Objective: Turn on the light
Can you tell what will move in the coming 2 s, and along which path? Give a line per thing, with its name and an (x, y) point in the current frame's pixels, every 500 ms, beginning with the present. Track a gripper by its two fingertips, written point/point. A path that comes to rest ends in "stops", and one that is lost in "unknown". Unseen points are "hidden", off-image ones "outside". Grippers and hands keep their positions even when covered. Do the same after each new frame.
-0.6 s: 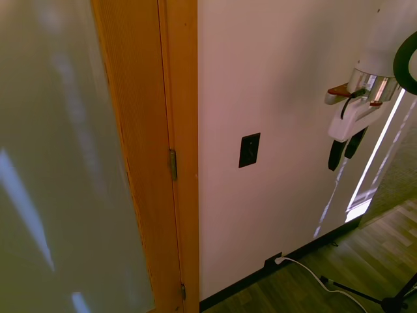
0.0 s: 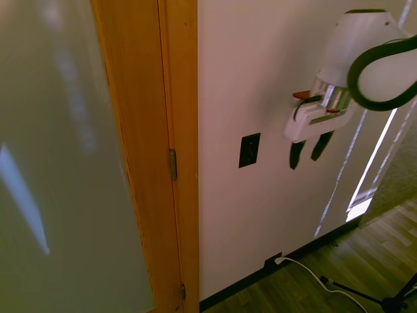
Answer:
robot gripper: (293, 169)/(313, 160) (242, 166)/(266, 161) (244, 161)/(266, 155) (246, 161)/(256, 159) (249, 160)/(251, 159)

